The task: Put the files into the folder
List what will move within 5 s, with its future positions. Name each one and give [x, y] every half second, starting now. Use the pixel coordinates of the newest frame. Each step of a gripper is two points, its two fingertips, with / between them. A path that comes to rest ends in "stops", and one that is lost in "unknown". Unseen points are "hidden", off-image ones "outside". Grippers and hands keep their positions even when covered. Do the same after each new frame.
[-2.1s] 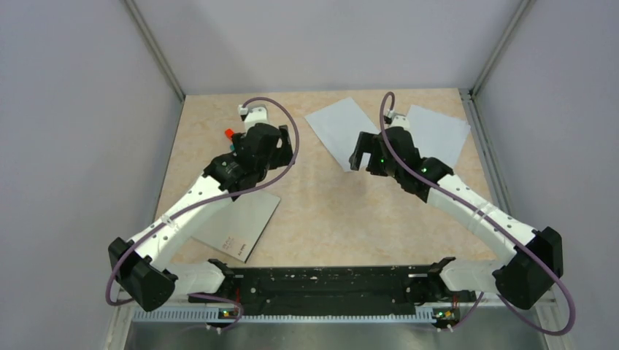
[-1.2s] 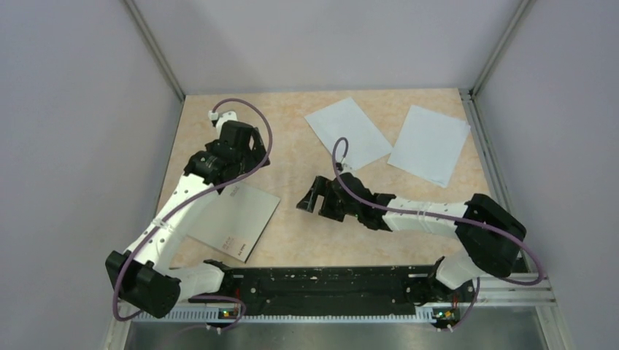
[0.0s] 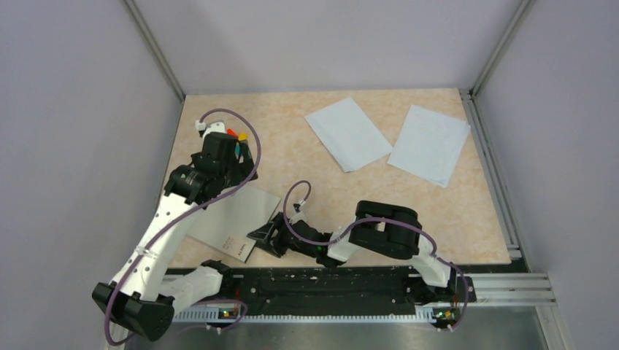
grey folder with black interior: [231, 218] [231, 218] [233, 216] [237, 212] [243, 208] [255, 203] [271, 196] [288, 204] [318, 221] [316, 211] [313, 213]
robot's left gripper: [220, 178]/[249, 170] [219, 179]/[248, 171] [211, 184]/[238, 169] [209, 179]/[230, 157] [214, 169]/[232, 147] [214, 180]/[226, 164] [212, 179]/[212, 179] [241, 182]/[241, 182] [267, 193]/[267, 193] [255, 199]/[255, 199] [215, 178]/[230, 170]
robot's right gripper: [248, 234]/[255, 243] [244, 232]/[251, 240] [247, 234]/[249, 236] [264, 230]/[264, 230] [267, 227]/[267, 227] [271, 224]/[271, 224] [263, 234]/[286, 212] [287, 210]/[313, 193] [311, 188]/[340, 183] [310, 199]/[337, 197] [315, 205]/[341, 203]

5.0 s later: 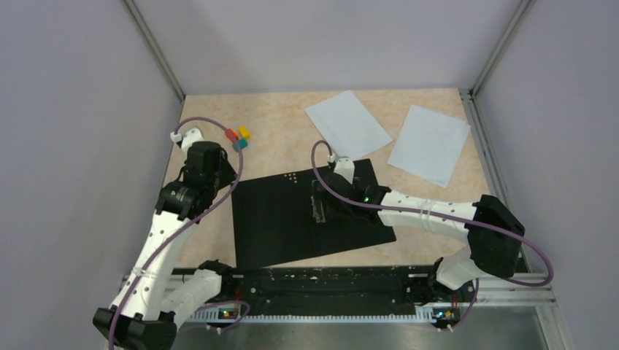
robot's left gripper: [218, 176]/[231, 169] [274, 206]/[274, 205] [258, 218]/[272, 211] [252, 229]/[271, 216] [253, 230]/[272, 216] [252, 230]/[270, 216] [251, 230]/[270, 215] [251, 230]/[269, 215] [246, 229]/[264, 214] stops
robot's right gripper: [316, 205]/[341, 203] [321, 211]/[333, 208] [321, 214]/[329, 212] [319, 219]/[325, 217] [316, 219]/[320, 217] [317, 218]/[319, 217] [318, 220]/[320, 219] [319, 220]/[321, 219] [320, 220]/[321, 220] [321, 218]/[323, 218] [318, 213]/[324, 212]

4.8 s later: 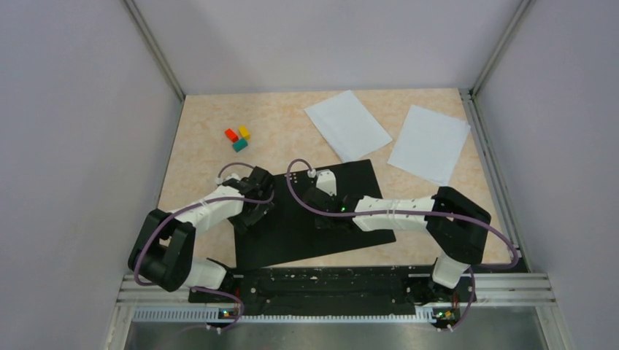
white paper sheet: [347, 127] [347, 127] [347, 127] [347, 127] [347, 127] [347, 127] [346, 132] [343, 146] [343, 158] [343, 167] [343, 172]
robot's left gripper: [245, 228]/[263, 213] [246, 221]/[267, 210] [270, 179]/[292, 169] [319, 168]/[333, 154] [333, 157]/[343, 143] [338, 154]/[344, 145] [341, 148]/[341, 148] [330, 155]/[330, 155] [329, 170]/[329, 170] [332, 176]/[332, 176] [329, 183]/[329, 183]
robot's right gripper: [321, 215]/[322, 215] [320, 204]/[335, 200] [355, 160]/[372, 162] [366, 118]/[382, 123] [365, 121]/[380, 125] [364, 124]/[379, 128] [361, 118]/[377, 123] [363, 141]/[381, 150] [361, 165]/[377, 178] [359, 169]/[373, 181] [359, 174]/[370, 187]

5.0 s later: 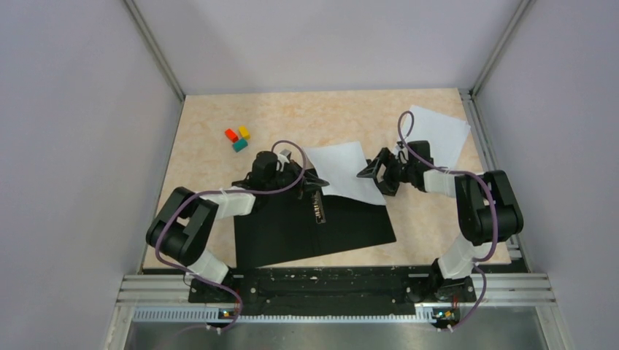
white paper sheet: [343, 172] [342, 175] [344, 181] [343, 189] [345, 193] [354, 193] [350, 203] stops
robot's left gripper: [329, 183]/[329, 183] [328, 182]/[328, 182] [326, 192]/[326, 192] [322, 208]/[322, 208] [320, 218]/[321, 217] [299, 205]/[305, 201] [298, 208]/[298, 208] stops
robot's right gripper: [359, 175]/[371, 187] [357, 174]/[367, 187] [356, 170]/[362, 182] [353, 180]/[360, 191] [355, 190]/[355, 190] [367, 186]/[367, 186] [363, 194]/[363, 194] [360, 203]/[361, 203] stops

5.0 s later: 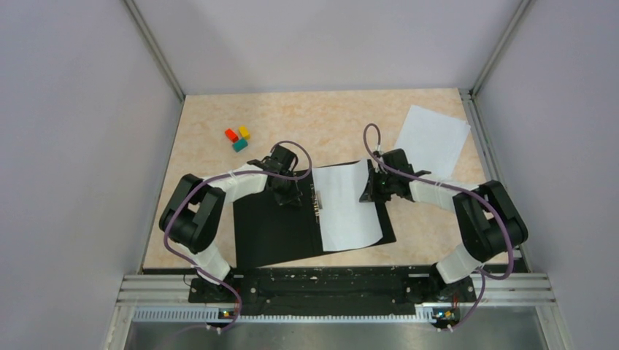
white paper sheet: [429, 145] [429, 145] [429, 145] [429, 145] [429, 145] [411, 140] [381, 135] [377, 135] [367, 136] [361, 136] [357, 135]
robot's left gripper: [300, 204]/[300, 204] [300, 204]/[300, 204] [300, 203]/[300, 203] [313, 161]/[323, 157] [336, 142]/[349, 135] [339, 133]/[353, 126] [329, 139]/[343, 131] [334, 138]/[347, 130] [339, 138]/[352, 130] [338, 138]/[349, 132] [342, 140]/[348, 135]
robot's right gripper: [360, 199]/[361, 199] [359, 196]/[364, 197] [361, 194]/[385, 197] [417, 144]/[438, 161] [454, 151]/[467, 173] [437, 127]/[453, 146] [388, 120]/[408, 132] [392, 124]/[412, 134] [368, 128]/[388, 136] [362, 130]/[381, 139] [358, 130]/[375, 140]

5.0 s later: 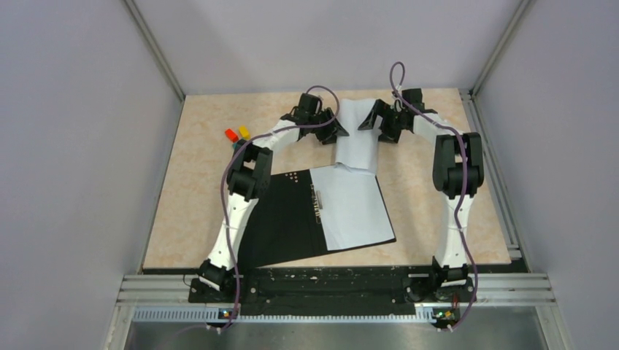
white paper sheet: [357, 135] [357, 137] [349, 103] [347, 88] [346, 86] [342, 85] [342, 84] [345, 94] [348, 134] [353, 176] [355, 198]
robot's left gripper: [342, 140]/[348, 135] [346, 134]/[346, 134] [342, 102]/[342, 102] [334, 88]/[334, 88] [330, 89]/[330, 89] [327, 88]/[327, 88] [325, 87]/[325, 87] [321, 99]/[321, 99] [328, 137]/[328, 136] [297, 192]/[308, 188] [287, 206]/[288, 206]
robot's right gripper: [358, 130]/[375, 140] [358, 132]/[374, 143] [363, 113]/[377, 124] [371, 99]/[373, 106] [367, 94]/[362, 97] [366, 94]/[360, 95] [357, 96]/[350, 95] [362, 98]/[361, 97] [360, 123]/[360, 123] [367, 175]/[368, 175] [369, 185]/[369, 185]

